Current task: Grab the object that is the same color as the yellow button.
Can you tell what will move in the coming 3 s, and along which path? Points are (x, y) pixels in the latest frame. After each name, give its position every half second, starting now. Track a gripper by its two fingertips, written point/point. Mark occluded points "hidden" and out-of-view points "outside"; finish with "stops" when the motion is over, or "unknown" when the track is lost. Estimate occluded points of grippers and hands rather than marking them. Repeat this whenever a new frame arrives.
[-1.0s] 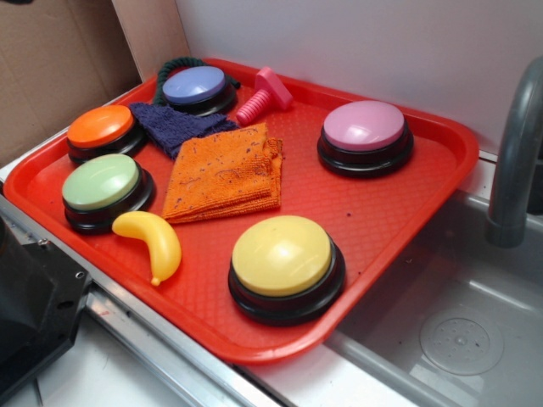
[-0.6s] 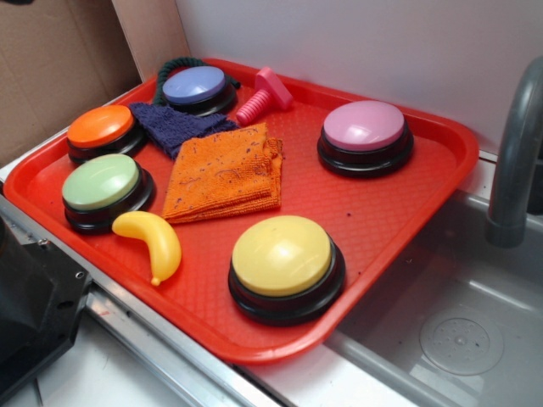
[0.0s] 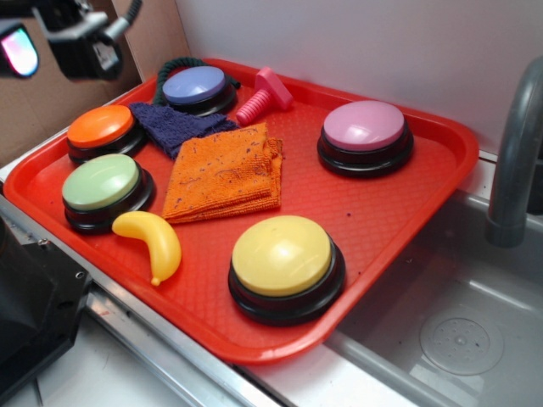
yellow toy banana: (156, 240) (156, 240) (158, 237) (161, 236) (163, 237) (141, 163) (128, 120)
robot's right gripper: (34, 70)/(98, 71) (74, 156)/(151, 145) (121, 217)/(193, 205) (142, 243)/(210, 228) (155, 246)/(204, 236) (146, 199)/(192, 196) (117, 82)/(160, 88)

